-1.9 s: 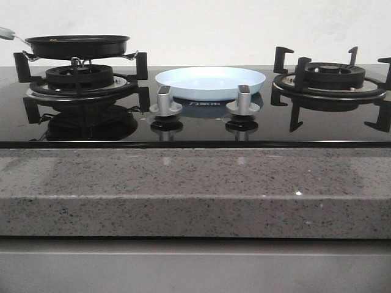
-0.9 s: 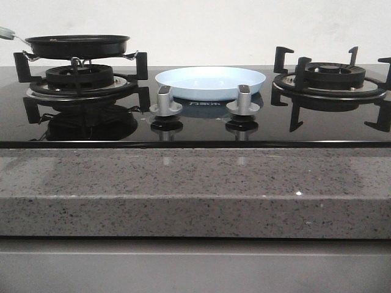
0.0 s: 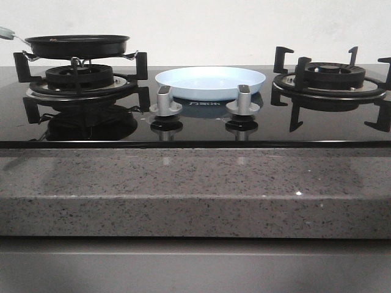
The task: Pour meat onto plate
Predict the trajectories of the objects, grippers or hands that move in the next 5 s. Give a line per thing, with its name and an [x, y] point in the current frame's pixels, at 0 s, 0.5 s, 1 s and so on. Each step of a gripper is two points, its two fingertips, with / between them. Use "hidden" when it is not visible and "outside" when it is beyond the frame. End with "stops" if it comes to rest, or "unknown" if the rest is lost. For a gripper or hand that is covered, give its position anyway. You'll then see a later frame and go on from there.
light blue plate: [210, 83] [210, 83] [210, 83] [210, 83] [210, 83] [210, 83] [210, 83] [210, 83] [208, 84] [203, 74] [193, 45]
robot's right gripper: outside outside outside outside [268, 26]/[297, 30] [247, 53]/[271, 59] [246, 74]/[264, 78] [247, 77]/[263, 80] [251, 80]/[252, 80] [246, 52]/[247, 52] [242, 19]/[243, 19]

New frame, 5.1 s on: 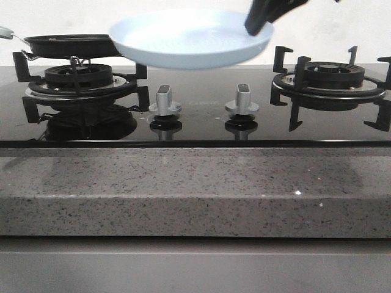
light blue plate: [191, 39] [201, 89] stops
black frying pan: [76, 46] [76, 46] [76, 46] [76, 46] [76, 46] [76, 46] [76, 46] [76, 46] [76, 46] [76, 46] [79, 36]
robot's right gripper: [248, 26]/[249, 27] [256, 68]/[257, 69] stops

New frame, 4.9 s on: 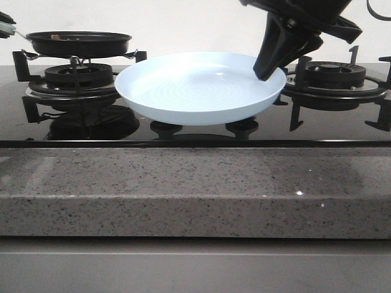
black frying pan: [78, 44] [83, 8] [127, 8] [169, 18] [178, 19] [178, 19] [158, 14] [125, 8] [93, 2] [75, 15] [73, 33]
brown meat pieces: [75, 42] hidden [147, 9] [175, 25] [185, 49] [190, 74] [192, 85] [193, 88] stops

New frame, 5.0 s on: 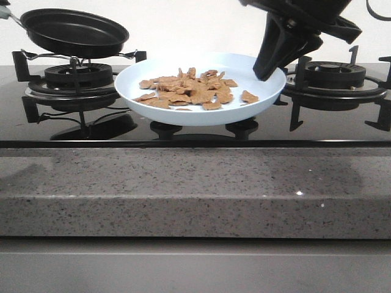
light blue plate: [200, 89] [200, 89] [200, 89] [200, 89] [200, 89] [207, 73] [208, 60] [207, 74] [206, 85] stops
black frying pan: [73, 33] [81, 46] stops
brown meat pieces: [193, 91] [193, 91] [193, 91] [193, 91] [193, 91] [199, 75] [201, 62] [200, 73] [198, 83] stops
robot's right gripper: [255, 68]/[257, 68] [255, 68]/[257, 68] [255, 68]/[257, 68] [255, 68]/[257, 68] [255, 68]/[257, 68] [255, 67]/[257, 67] [262, 35]/[263, 36] [245, 63]/[246, 63] [240, 56]/[258, 61] outside outside

